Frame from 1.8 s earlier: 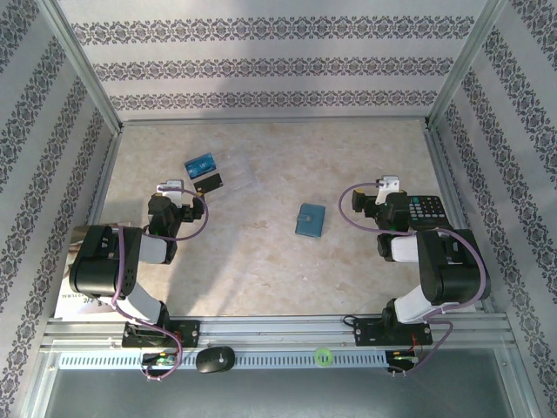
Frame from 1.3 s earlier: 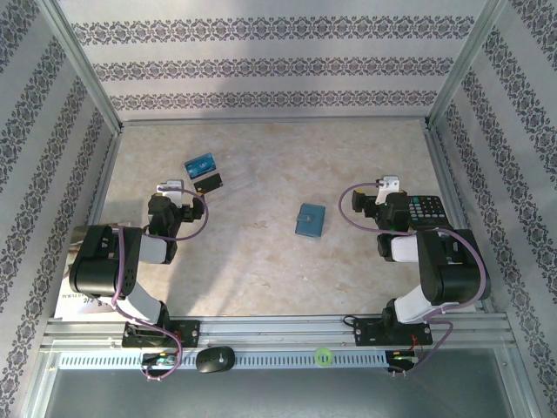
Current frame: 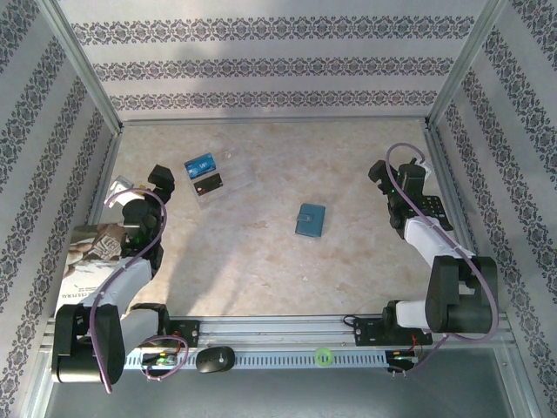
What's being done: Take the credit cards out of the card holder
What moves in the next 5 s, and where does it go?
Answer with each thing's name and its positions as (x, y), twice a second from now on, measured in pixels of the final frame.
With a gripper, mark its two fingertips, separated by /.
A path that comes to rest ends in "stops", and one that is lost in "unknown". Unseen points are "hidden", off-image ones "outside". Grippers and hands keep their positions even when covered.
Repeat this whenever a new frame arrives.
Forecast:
clear acrylic card stand: (222, 176) (222, 176) (222, 176) (222, 176) (227, 175) (239, 172) (248, 170) (256, 168) (260, 169) (270, 178) (280, 187)
blue credit card: (200, 165) (200, 165) (200, 165) (200, 165) (206, 165) (218, 164) (226, 161) (235, 158) (240, 158) (252, 165) (263, 172)
black credit card: (208, 185) (208, 185) (208, 185) (208, 185) (214, 184) (226, 183) (234, 180) (242, 177) (245, 177) (254, 185) (265, 192)
robot's left gripper: (143, 186)/(159, 166) (155, 172)/(168, 155) (161, 166)/(170, 154) (165, 170)/(170, 163) (176, 174)/(180, 170) (197, 176)/(201, 172) (208, 171)/(212, 167) (213, 169)/(218, 165) (217, 168)/(222, 164) (229, 170)/(234, 166) (241, 176)/(247, 172)
robot's right gripper: (380, 167)/(402, 186) (356, 166)/(373, 183) (347, 168)/(361, 181) (346, 163)/(360, 175) (341, 157)/(352, 168) (314, 164)/(327, 172) (285, 155)/(298, 160) (279, 154)/(292, 160) (276, 158)/(288, 165) (287, 176)/(300, 183) (298, 186)/(312, 194)

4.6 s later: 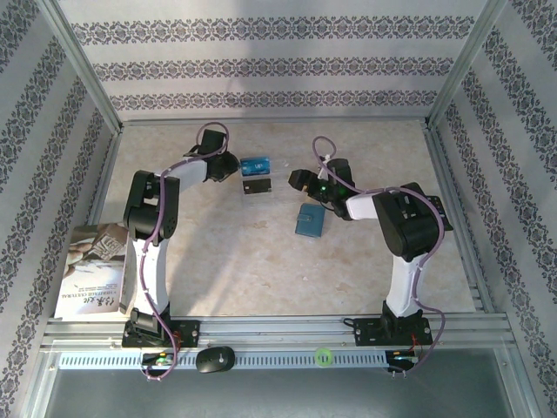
clear acrylic card stand: (272, 180) (282, 188) (289, 193) stops
blue credit card: (255, 166) (266, 173) (272, 177) stops
black credit card: (257, 186) (267, 193) (272, 198) stops
teal card holder: (311, 220) (313, 227) (315, 233) (315, 235) (315, 235) (310, 237) (292, 251) (283, 257) (282, 258) (283, 261) (284, 263)
robot's left gripper: (231, 171)/(237, 167) (243, 177)/(248, 173) (247, 181)/(255, 176) (238, 186)/(248, 179) (214, 191)/(224, 182) (224, 215)/(233, 207) (237, 214)/(246, 208) (248, 221)/(256, 218) (264, 248)/(270, 248) (267, 261)/(273, 262) (270, 275)/(277, 275)
robot's right gripper: (289, 178)/(302, 185) (299, 187)/(313, 195) (305, 191)/(322, 198) (316, 205)/(335, 210) (316, 229)/(331, 233) (320, 236)/(323, 237) (305, 247)/(306, 247) (279, 272)/(296, 263) (292, 277)/(309, 268) (306, 273)/(313, 271) (306, 251)/(315, 249)

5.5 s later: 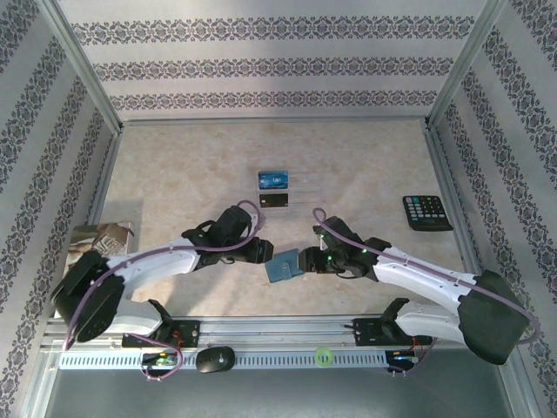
teal card holder: (285, 266) (283, 265) (281, 265) (281, 265) (281, 265) (280, 259) (283, 242) (282, 226) (277, 221) (273, 219) (268, 219)
robot's left gripper: (262, 251)/(272, 253) (270, 242)/(274, 242) (266, 258)/(270, 258) (259, 265)/(270, 266) (265, 266)/(273, 266) (263, 262)/(273, 261) (267, 242)/(275, 242) (266, 230)/(272, 232) (267, 224)/(271, 227) (270, 228)/(271, 228) (265, 228)/(266, 228)
robot's right gripper: (301, 263)/(314, 263) (302, 278)/(305, 278) (299, 263)/(302, 263) (290, 245)/(303, 245) (290, 256)/(299, 259) (289, 249)/(289, 249) (290, 228)/(290, 228) (289, 214)/(289, 214) (282, 206)/(282, 206) (290, 208)/(298, 211) (269, 221)/(282, 221)

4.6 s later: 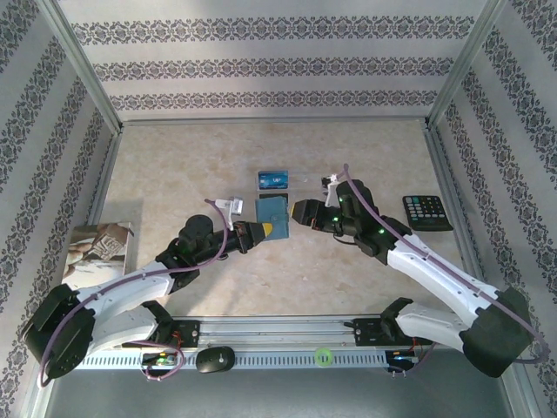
teal card holder: (272, 219) (267, 219) (267, 220) (270, 224) (269, 225) (270, 224) (273, 227) (286, 244) (290, 252) (286, 249) (293, 251)
robot's left gripper: (269, 226)/(270, 226) (264, 227)/(266, 228) (265, 228)/(267, 228) (263, 228)/(265, 228) (266, 232)/(268, 232) (268, 230)/(269, 231) (269, 233)/(270, 233) (280, 246)/(285, 245) (276, 265)/(284, 263) (252, 249)/(262, 247) (247, 250)/(258, 250)
robot's right gripper: (291, 211)/(302, 214) (269, 221)/(282, 222) (265, 220)/(276, 220) (276, 221)/(276, 221) (303, 224)/(312, 225) (288, 227)/(304, 226) (292, 227)/(292, 227) (304, 250)/(304, 250) (308, 259)/(308, 259) (280, 241)/(281, 241) (323, 256)/(323, 256)

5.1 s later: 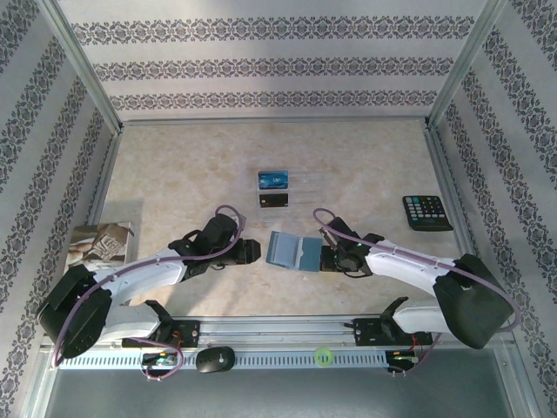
teal card holder: (294, 252) (291, 251) (291, 251) (289, 251) (287, 252) (285, 253) (283, 253) stops
robot's left gripper: (247, 251)/(259, 251) (250, 247)/(262, 247) (234, 236)/(247, 234) (237, 246)/(248, 244) (238, 247)/(249, 245) (221, 236)/(234, 233) (216, 238)/(229, 235) (217, 239)/(230, 236) (230, 242)/(238, 241) (258, 251)/(259, 251) (266, 254)/(267, 254)
robot's right gripper: (328, 262)/(328, 262) (323, 243)/(340, 245) (281, 245)/(298, 241) (306, 247)/(310, 247) (289, 243)/(294, 242) (267, 244)/(282, 236) (261, 261)/(277, 248) (262, 263)/(276, 252) (270, 255)/(273, 253) stops

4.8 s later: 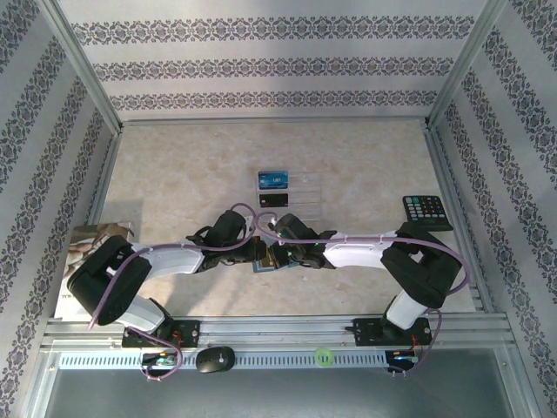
black credit card: (270, 254) (271, 254) (272, 254) (272, 254) (273, 254) (273, 254) (273, 253) (273, 253) (278, 254) stops
robot's right gripper: (272, 254)/(272, 254) (283, 255)/(292, 253) (285, 244)/(293, 243) (291, 256)/(293, 256) (287, 236)/(292, 236) (276, 250)/(281, 250) (279, 247)/(284, 248) (280, 250)/(284, 251) (286, 250)/(286, 250) (295, 251)/(298, 252) (287, 252)/(290, 253)

